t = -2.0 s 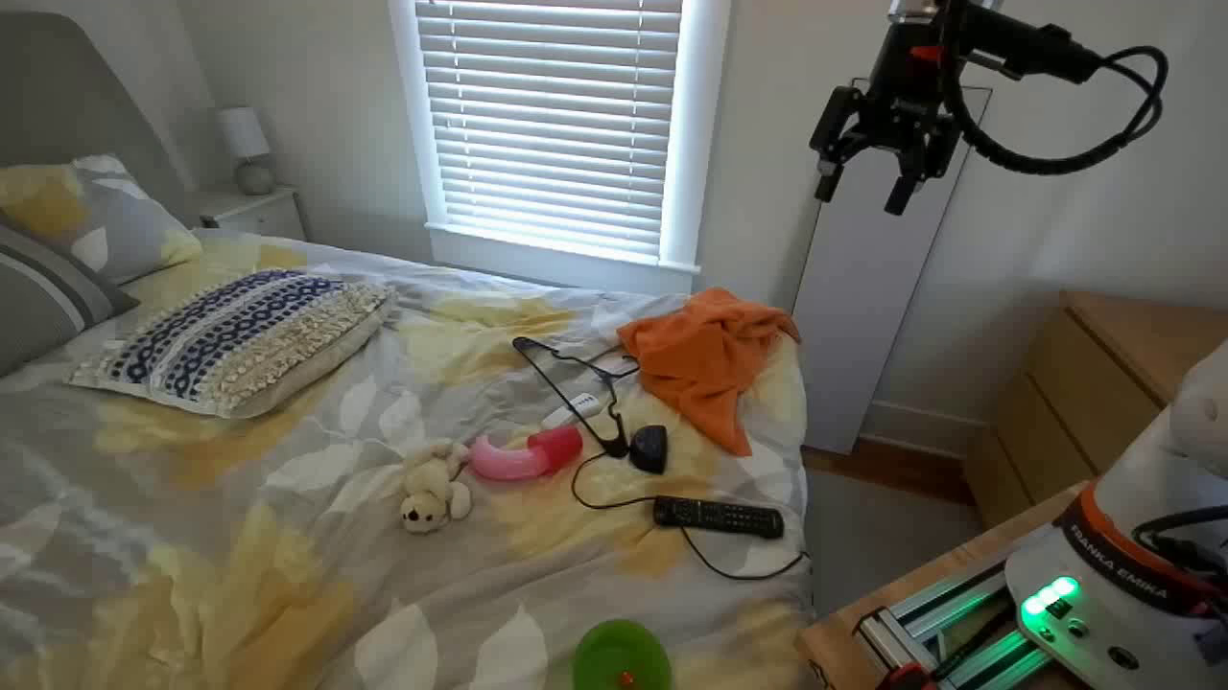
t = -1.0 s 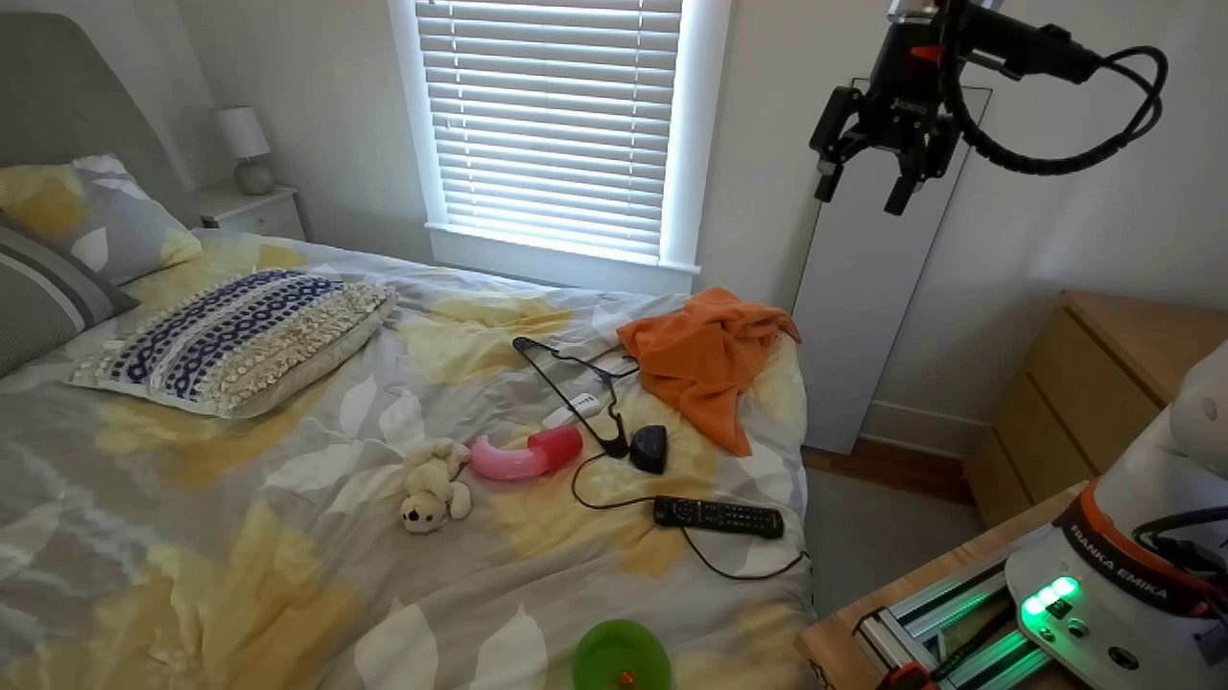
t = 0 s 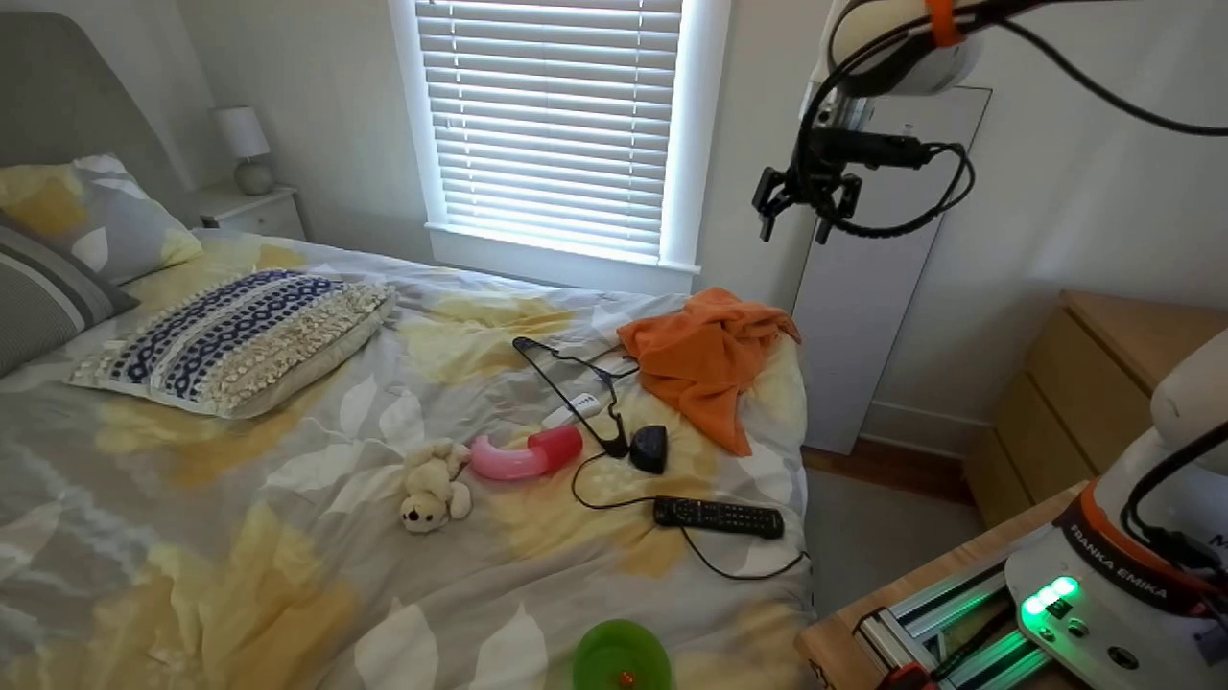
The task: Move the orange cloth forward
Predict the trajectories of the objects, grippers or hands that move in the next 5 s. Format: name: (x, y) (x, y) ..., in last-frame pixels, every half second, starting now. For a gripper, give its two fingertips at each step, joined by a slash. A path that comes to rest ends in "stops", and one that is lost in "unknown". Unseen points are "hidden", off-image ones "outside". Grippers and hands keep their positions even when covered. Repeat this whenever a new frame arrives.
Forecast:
orange cloth: (706, 357) (706, 357) (706, 357) (706, 357) (706, 357) (706, 357) (706, 357) (708, 354) (712, 328) (699, 266) (689, 243)
gripper: (819, 241)/(768, 240) (781, 270)/(736, 265) (763, 300)/(722, 290) (760, 302)/(720, 292) (759, 321)/(722, 306) (747, 331)/(714, 311) (732, 332)/(714, 321) (729, 329)/(723, 326) (735, 246)/(729, 244) (710, 140)/(704, 137) (706, 131)/(700, 128)

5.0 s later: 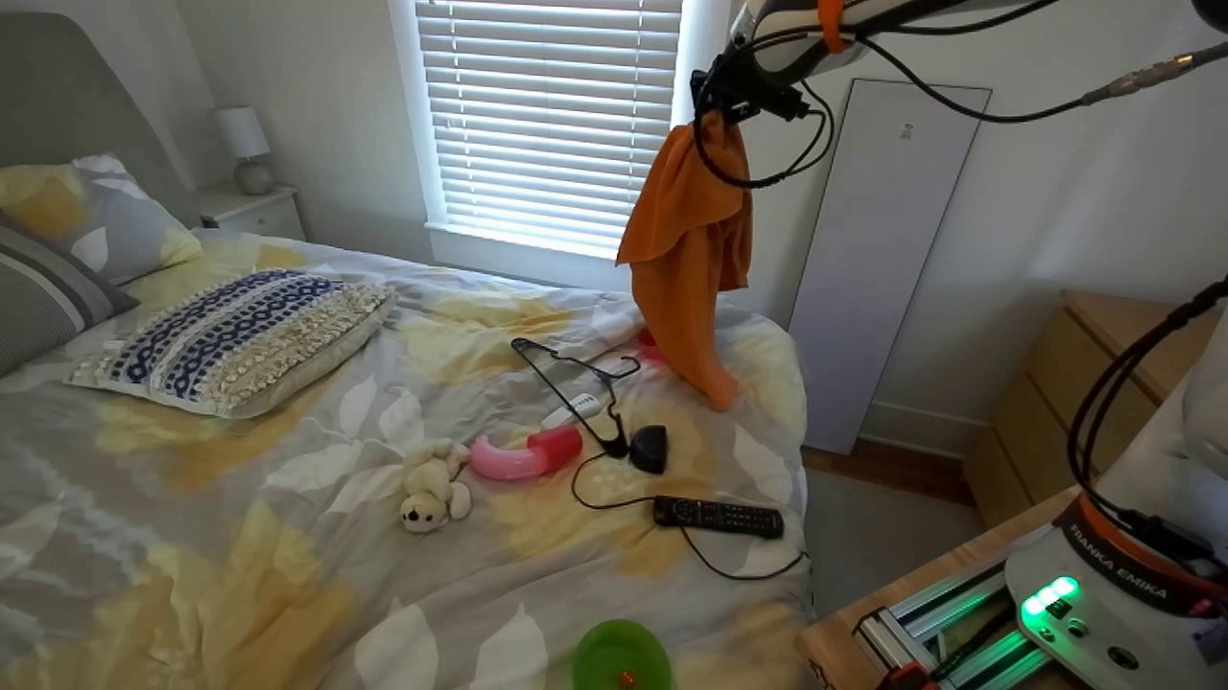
orange cloth: (689, 243) (680, 206) (629, 111) (544, 136) (486, 170) (465, 183) (450, 220) (454, 261) (463, 301) (472, 341) (473, 378)
gripper: (706, 131)/(700, 128) (697, 88)/(690, 86) outside (554, 6)/(547, 4) (488, 43)/(482, 42) (470, 45)/(464, 43) (448, 89)/(443, 86) (415, 157)/(409, 156) (433, 227)/(429, 228) (473, 256)/(468, 258) (473, 282)/(463, 286)

